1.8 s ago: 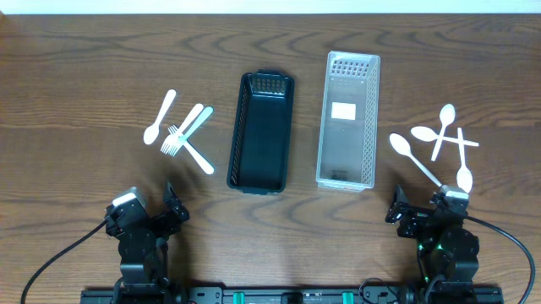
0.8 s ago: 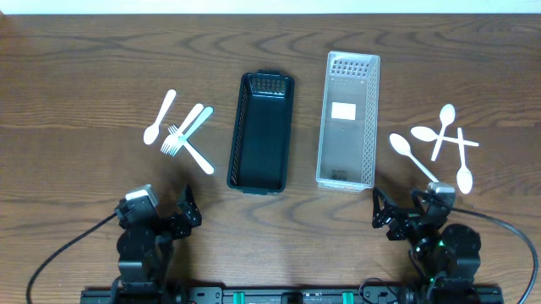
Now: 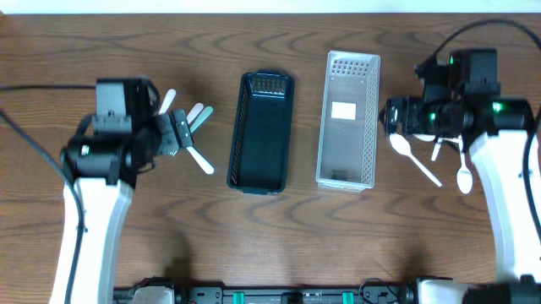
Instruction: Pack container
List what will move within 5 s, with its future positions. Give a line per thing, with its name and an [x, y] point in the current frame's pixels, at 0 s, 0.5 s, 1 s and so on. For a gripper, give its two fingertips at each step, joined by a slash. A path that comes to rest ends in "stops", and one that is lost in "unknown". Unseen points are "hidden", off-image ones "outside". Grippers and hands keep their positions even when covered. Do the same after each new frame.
white plastic spoon: [415, 159] [415, 159] [415, 159] [415, 159] [418, 161] [415, 164] [396, 100] [371, 117] [352, 132] stops
robot's right gripper: [382, 114]/[424, 117] [404, 127]/[443, 130] [407, 153]/[426, 150] [409, 161]/[421, 160] [415, 163]/[416, 163] [413, 165]/[414, 165] [388, 103]/[389, 103] [349, 116]/[356, 119] [380, 99]/[400, 106] [454, 122]/[469, 133] [446, 148]/[456, 164]

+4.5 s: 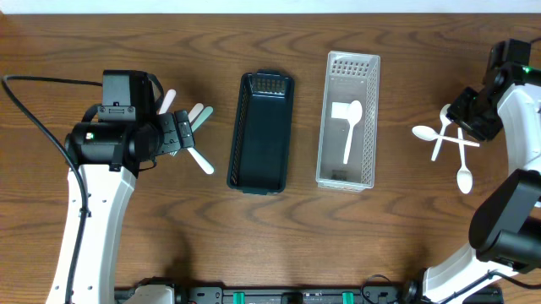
white plastic spoon: [444, 138] [444, 138] [444, 133] [444, 131] [444, 132] [445, 134] [446, 137] [447, 139] [447, 139] [447, 139] [428, 108]
white plastic spoon: [443, 132] [443, 132] [440, 131] [438, 130] [437, 129] [440, 131] [442, 133] [445, 135] [445, 135] [445, 135] [426, 99]
robot's right gripper: [454, 122]/[469, 133] [446, 148]/[456, 164] [441, 134]/[446, 150] [430, 127]/[434, 142] [425, 121]/[428, 137] [420, 125]/[426, 148] [421, 122]/[428, 142] [429, 113]/[444, 125] [457, 101]/[482, 98] [444, 131]/[462, 128] [444, 140]/[452, 139]

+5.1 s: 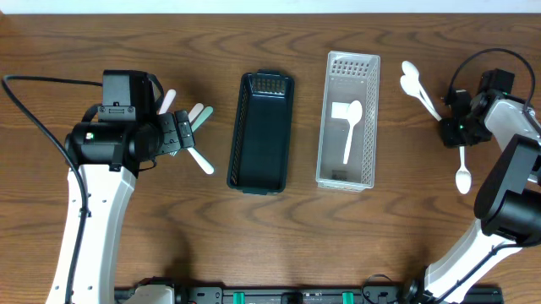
white plastic spoon: [462, 161] [462, 161] [462, 161] [461, 162] [458, 162] [446, 160] [404, 145] [362, 129] [337, 120] stops
robot's right gripper: [446, 140]/[451, 139] [448, 136]/[460, 136] [460, 154]/[474, 160] [459, 156]/[473, 162] [462, 158]/[466, 160] [451, 151]/[452, 151] [393, 95]/[394, 95] [346, 94]/[364, 96] [434, 65]/[452, 64] [422, 90]/[441, 86] [418, 100]/[431, 98]

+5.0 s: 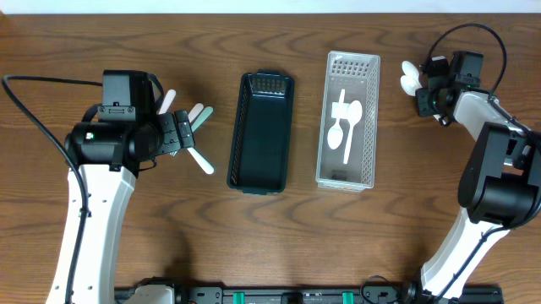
white plastic spoon: [423, 101] [424, 106] [447, 80] [383, 119] [345, 143] stops
white plastic spoon: [421, 89] [422, 91] [418, 95] [418, 95] [418, 95] [418, 95] [418, 95] [419, 96] [423, 91] [431, 74] [366, 120]
robot's right gripper: [418, 100]/[431, 98] [422, 108]/[424, 108] [444, 78]/[445, 78] [368, 114]/[369, 114] [359, 91]/[381, 95] [418, 83]/[441, 86] [416, 82]/[436, 84] [413, 95]/[426, 97] [419, 100]/[419, 100] [437, 66]/[437, 66] [355, 128]/[356, 128]

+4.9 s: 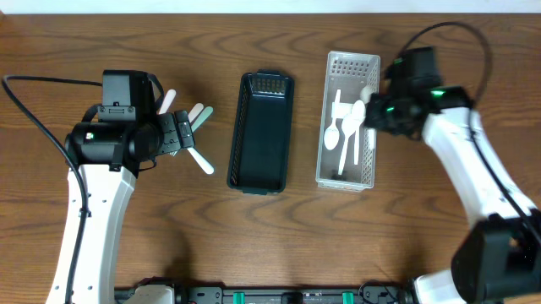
white plastic spoon: [369, 117] [353, 132] [340, 144] stops
robot's left gripper: [139, 140]/[185, 131] [139, 140]/[185, 130] [139, 136]/[185, 126] [152, 135]/[194, 128] [168, 107]/[195, 119] [166, 115]/[191, 126] [170, 117]/[191, 128] [174, 121]/[191, 131] [178, 124]/[190, 131] [177, 125]/[191, 134] [179, 128]/[188, 134]
robot's right gripper: [368, 120]/[368, 120] [347, 113]/[371, 119] [451, 109]/[479, 132] [451, 116]/[484, 144] [450, 119]/[483, 148] stops

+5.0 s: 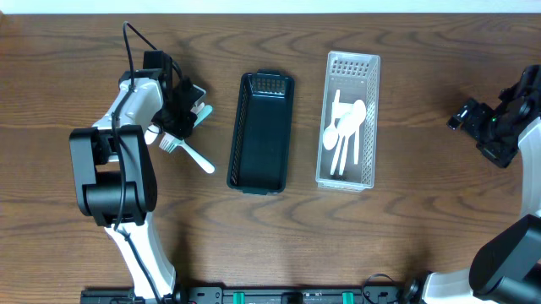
white plastic fork: [182, 126] [183, 125] [183, 125] [183, 125] [183, 125] [185, 123] [182, 122] [183, 123] [185, 110] [221, 96] [254, 124]
robot's left gripper: [179, 128]/[188, 134] [176, 120]/[185, 126] [176, 114]/[189, 121] [177, 113]/[190, 120] [179, 115]/[191, 122] [180, 115]/[192, 122] [173, 111]/[185, 119] [181, 126]/[188, 131] [178, 117]/[180, 118] [223, 102]/[225, 103] [255, 140]/[258, 140]

